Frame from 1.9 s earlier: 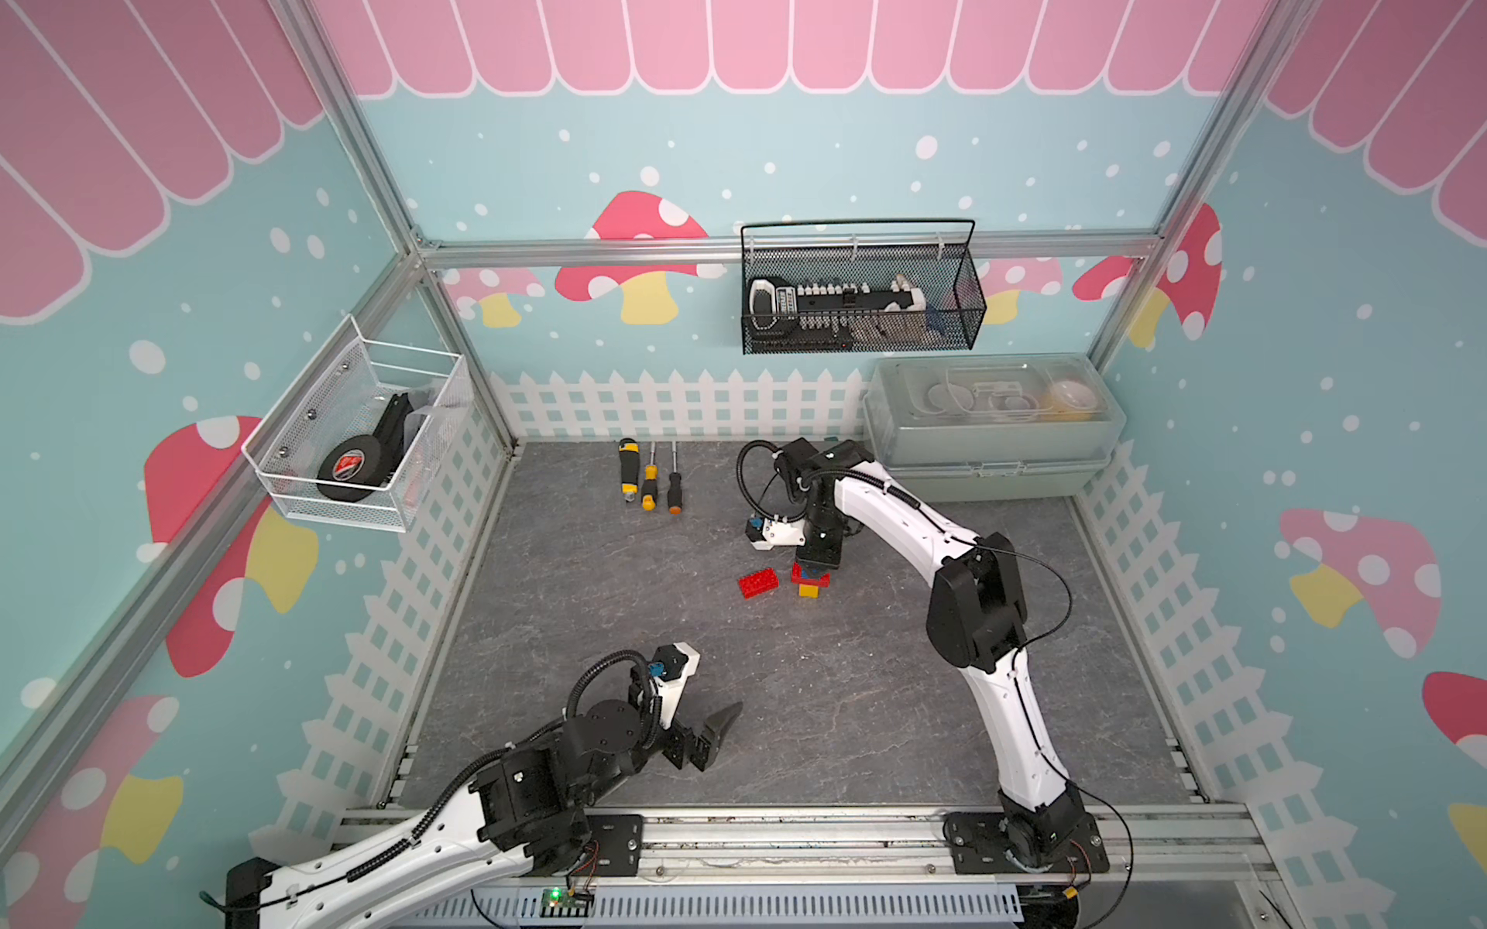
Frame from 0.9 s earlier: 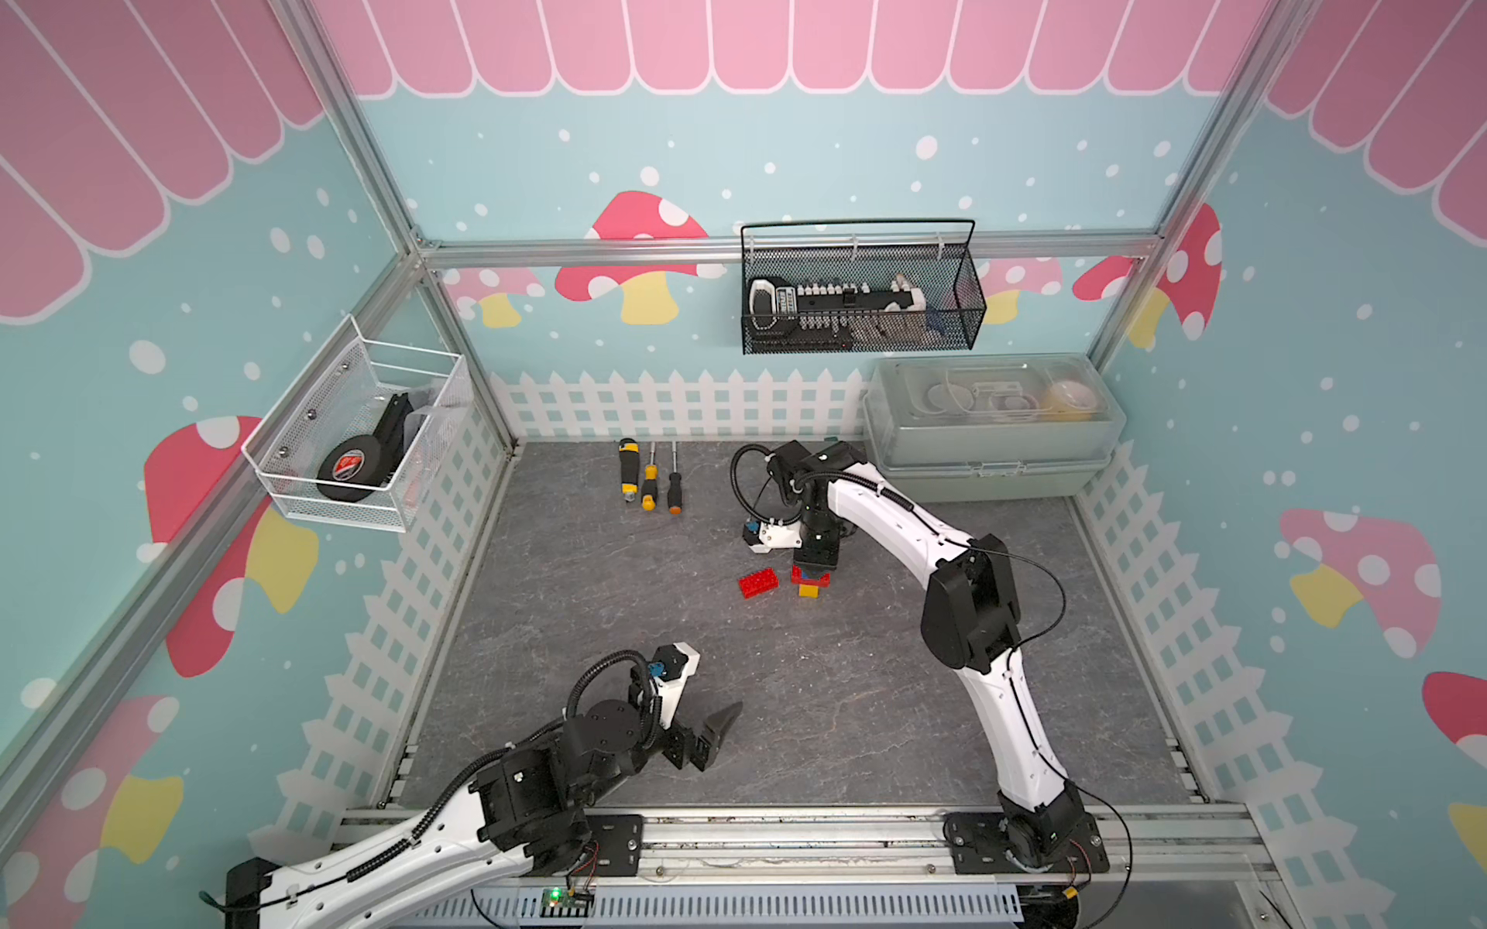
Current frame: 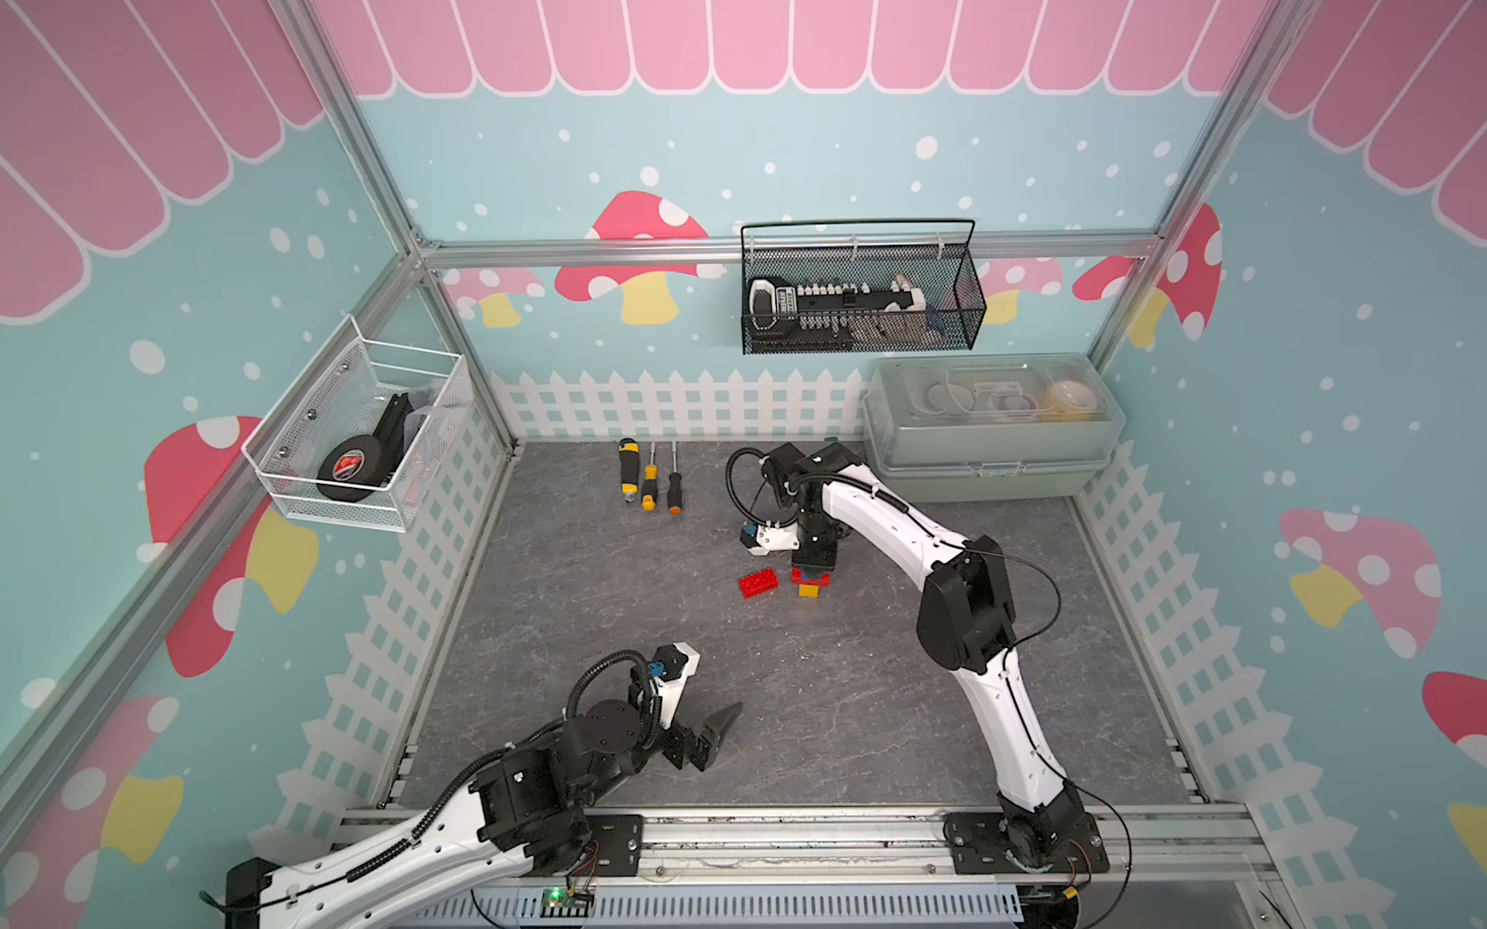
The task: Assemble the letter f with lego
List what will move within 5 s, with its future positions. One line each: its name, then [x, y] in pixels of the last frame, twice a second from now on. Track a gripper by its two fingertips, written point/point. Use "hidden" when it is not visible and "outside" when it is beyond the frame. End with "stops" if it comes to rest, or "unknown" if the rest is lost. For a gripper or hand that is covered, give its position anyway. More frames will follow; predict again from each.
long red lego brick: [757, 581] [757, 581] [757, 581] [757, 581] [757, 581] [757, 581] [757, 581] [757, 581] [757, 581] [756, 576] [763, 551]
right gripper: [811, 576]/[813, 564] [811, 576]/[813, 564] [808, 592]/[811, 578] [804, 590]/[808, 569] [784, 588]/[785, 566] [769, 590]/[769, 567] [764, 592]/[762, 569] [762, 590]/[757, 574] [762, 588]/[757, 574] [760, 583]/[756, 569] [767, 558]/[766, 544]

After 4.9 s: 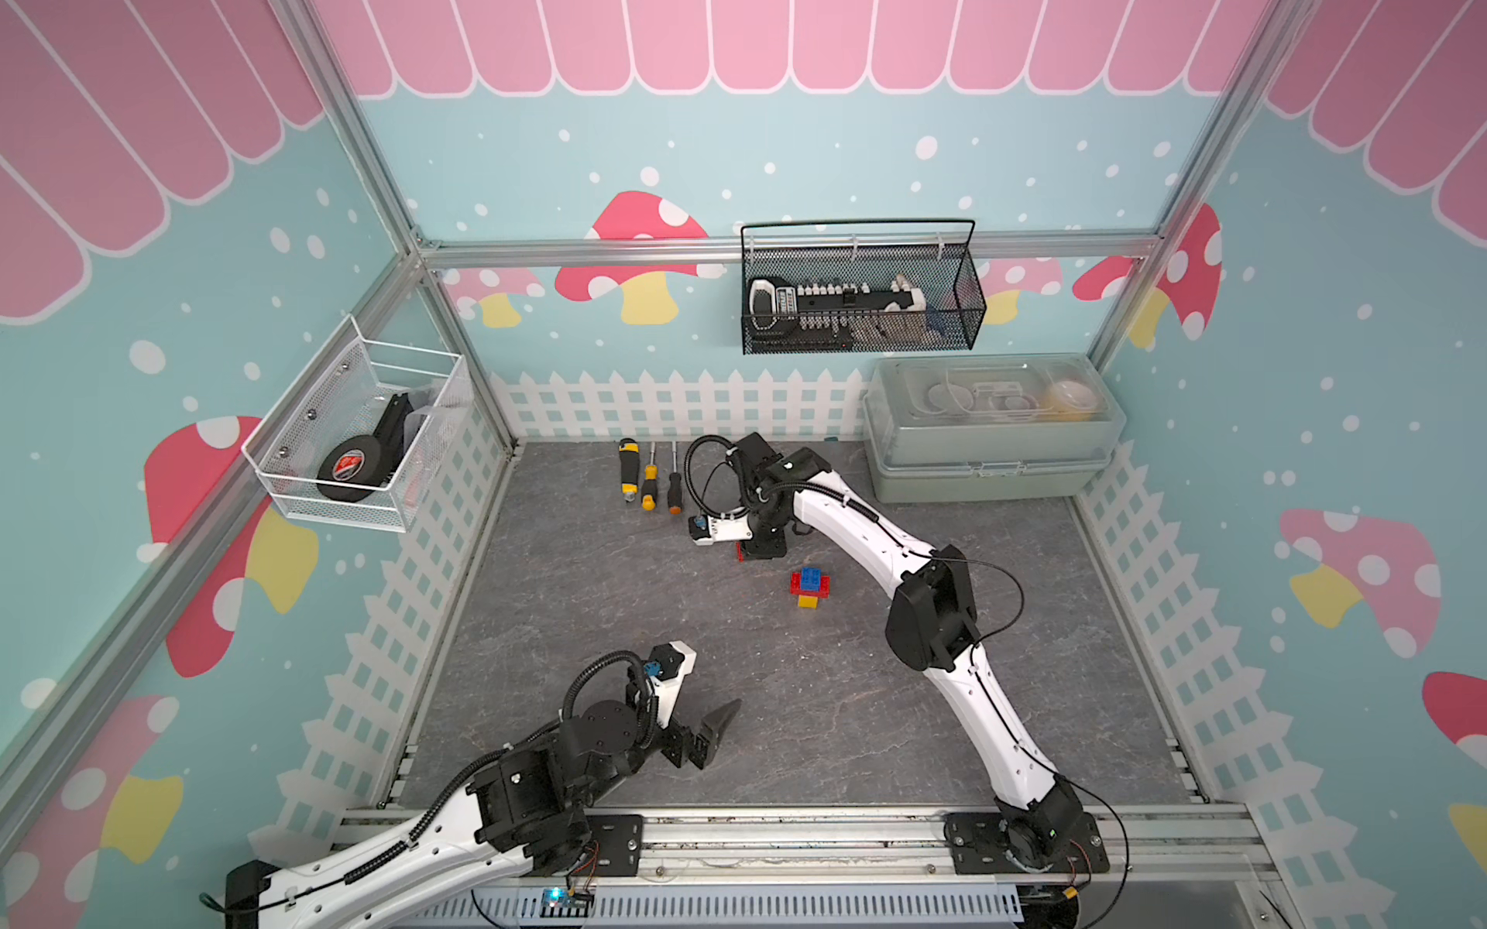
long red lego brick: [757, 550] [803, 556] [825, 564] [822, 572] [820, 575] stops
right gripper: [762, 557]/[760, 543] [801, 560]/[804, 548] [821, 567]/[825, 554] [817, 577]/[822, 563] [815, 578]/[820, 565] [814, 570]/[820, 559] [810, 575]/[817, 564] stops

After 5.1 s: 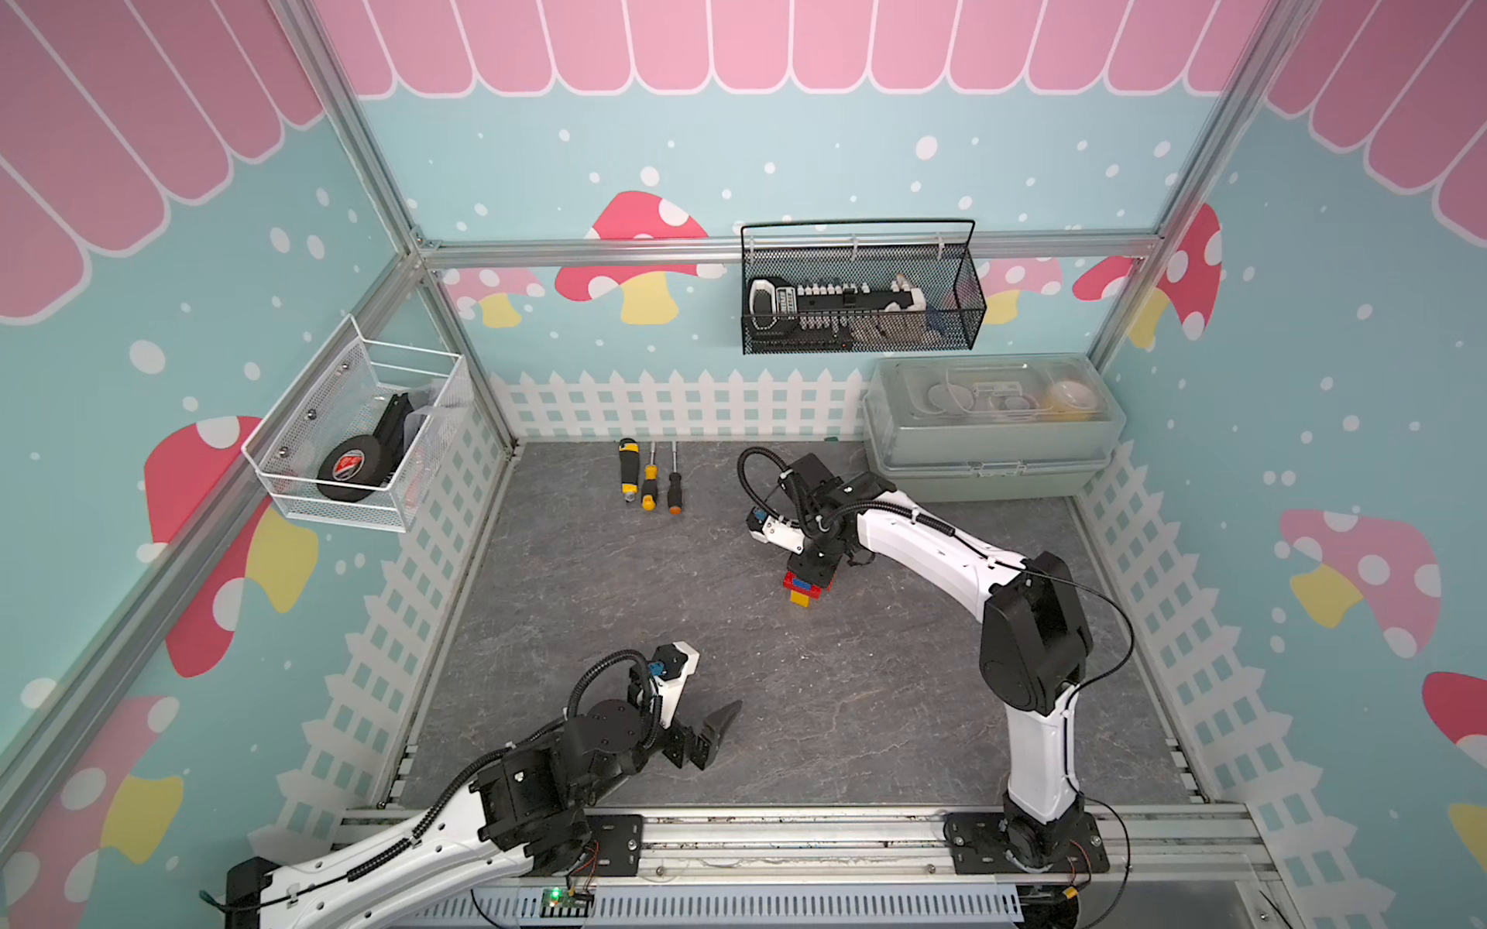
right gripper: [806, 581]/[813, 567] [806, 580]/[813, 567] [806, 579]/[813, 567] [806, 578]/[813, 567] [806, 578]/[813, 567] [802, 594]/[813, 572] [828, 625]/[845, 598] [823, 630]/[843, 600] [813, 602]/[836, 579] [813, 594]/[835, 571] [814, 590]/[834, 567]

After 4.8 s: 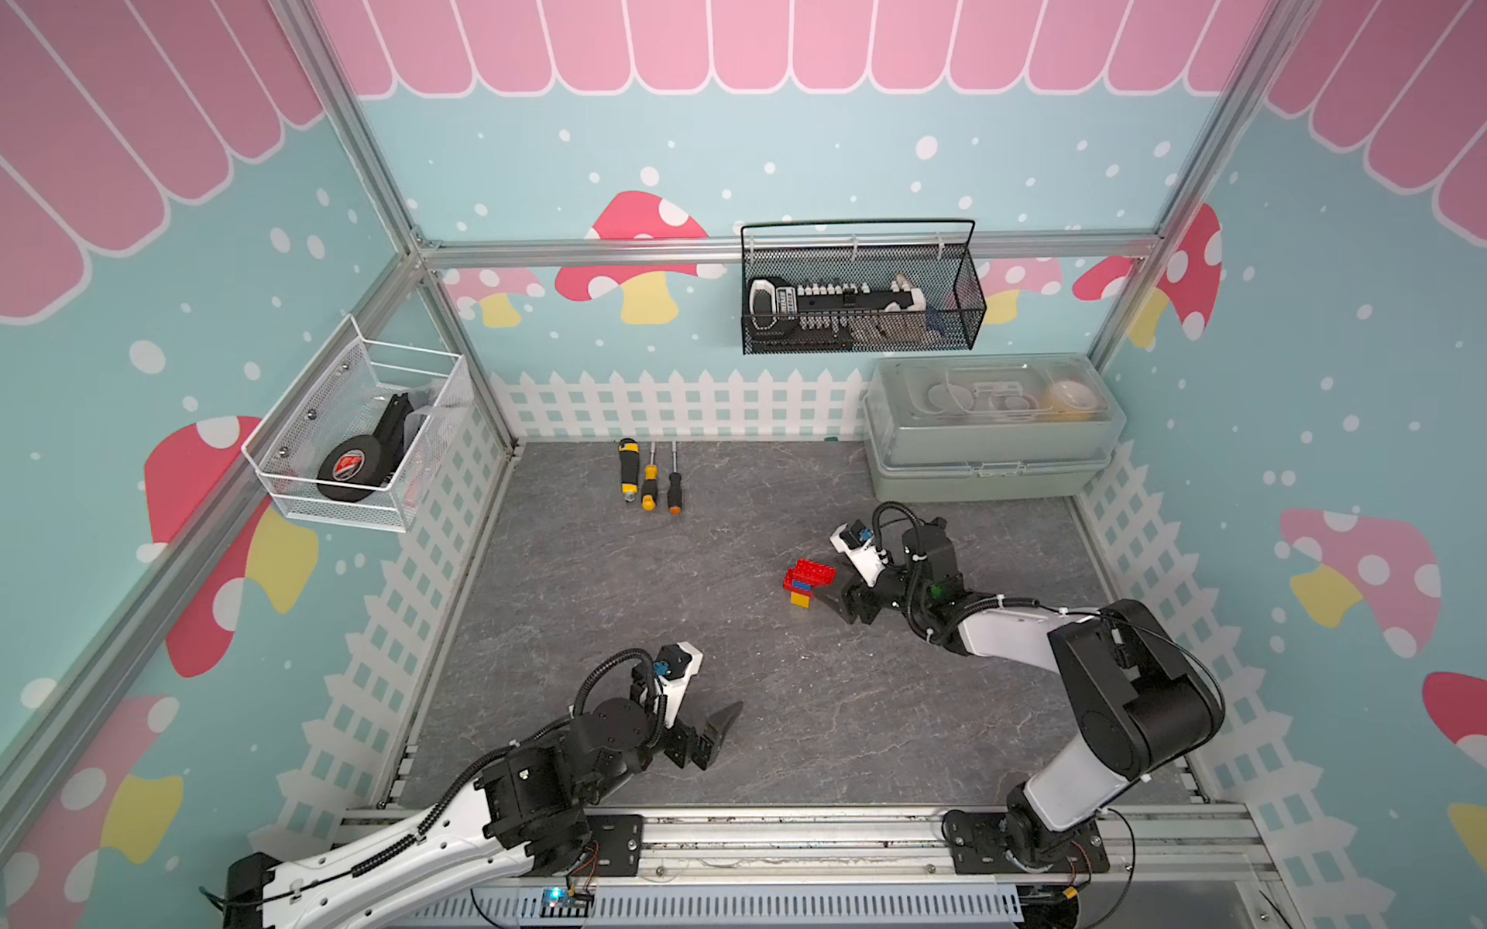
red and yellow lego stack: [802, 590] [802, 590] [800, 591] [799, 594] [800, 595] [801, 595] [797, 597] [794, 605] [790, 617] stops

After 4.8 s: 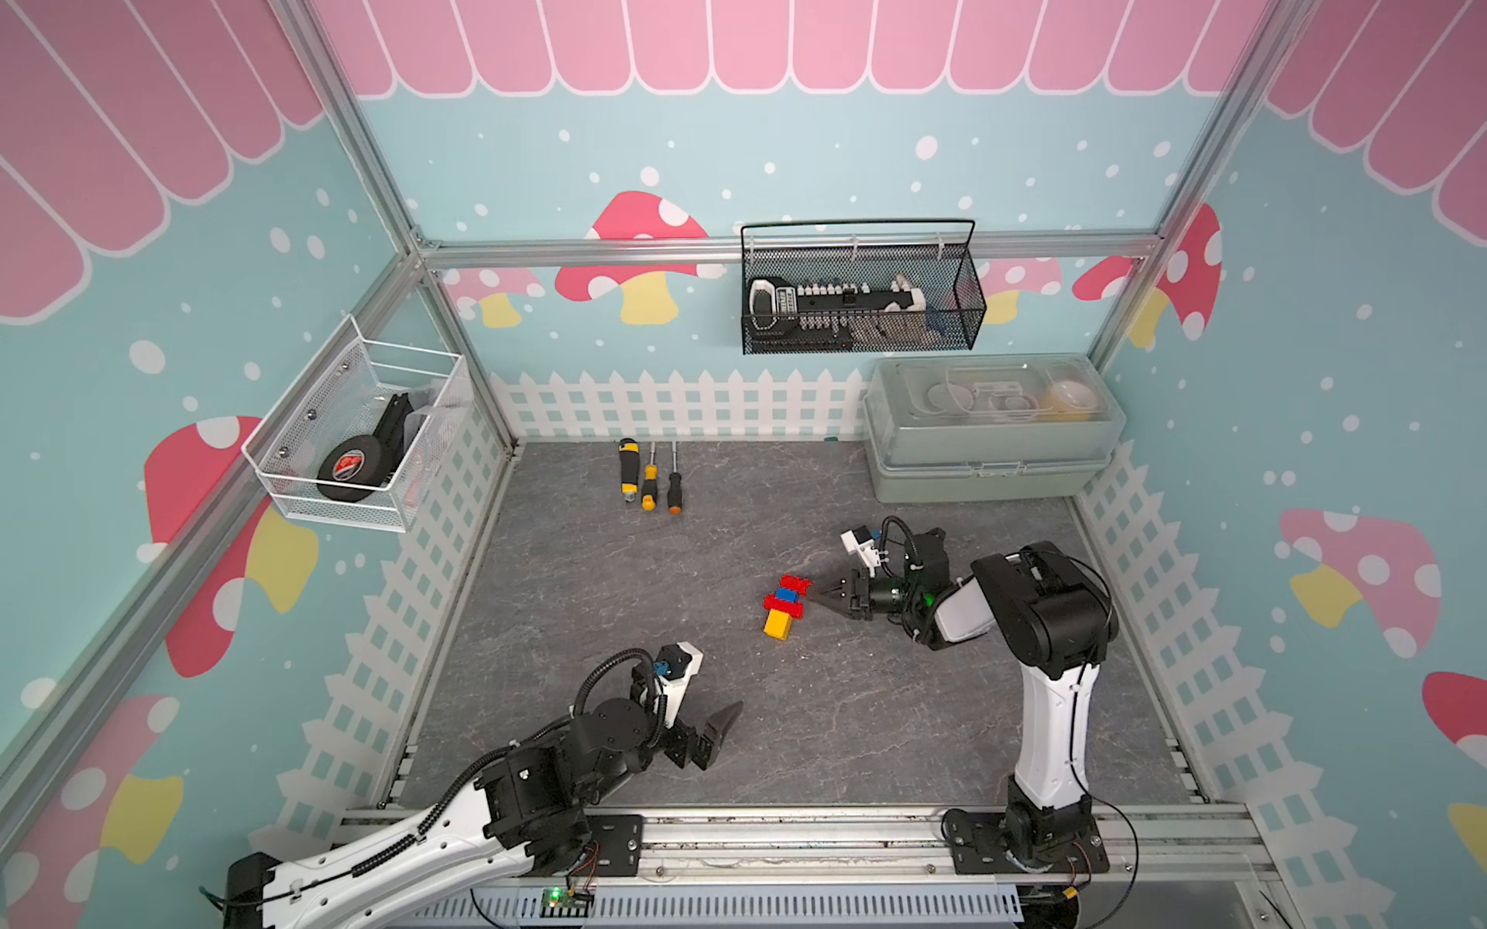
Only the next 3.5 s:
left gripper: [743, 701]/[690, 685] [743, 701]/[690, 685] [743, 701]/[690, 685] [743, 697]/[692, 680] [672, 567]/[613, 564] [637, 560]/[574, 562] [626, 550]/[565, 555] [620, 543]/[560, 550]
right gripper: [806, 595]/[813, 581] [808, 602]/[818, 583] [824, 603]/[828, 579] [846, 590]/[841, 571] [922, 578]/[918, 550] [960, 571]/[957, 539] [961, 595]/[960, 556] [962, 608]/[962, 567]

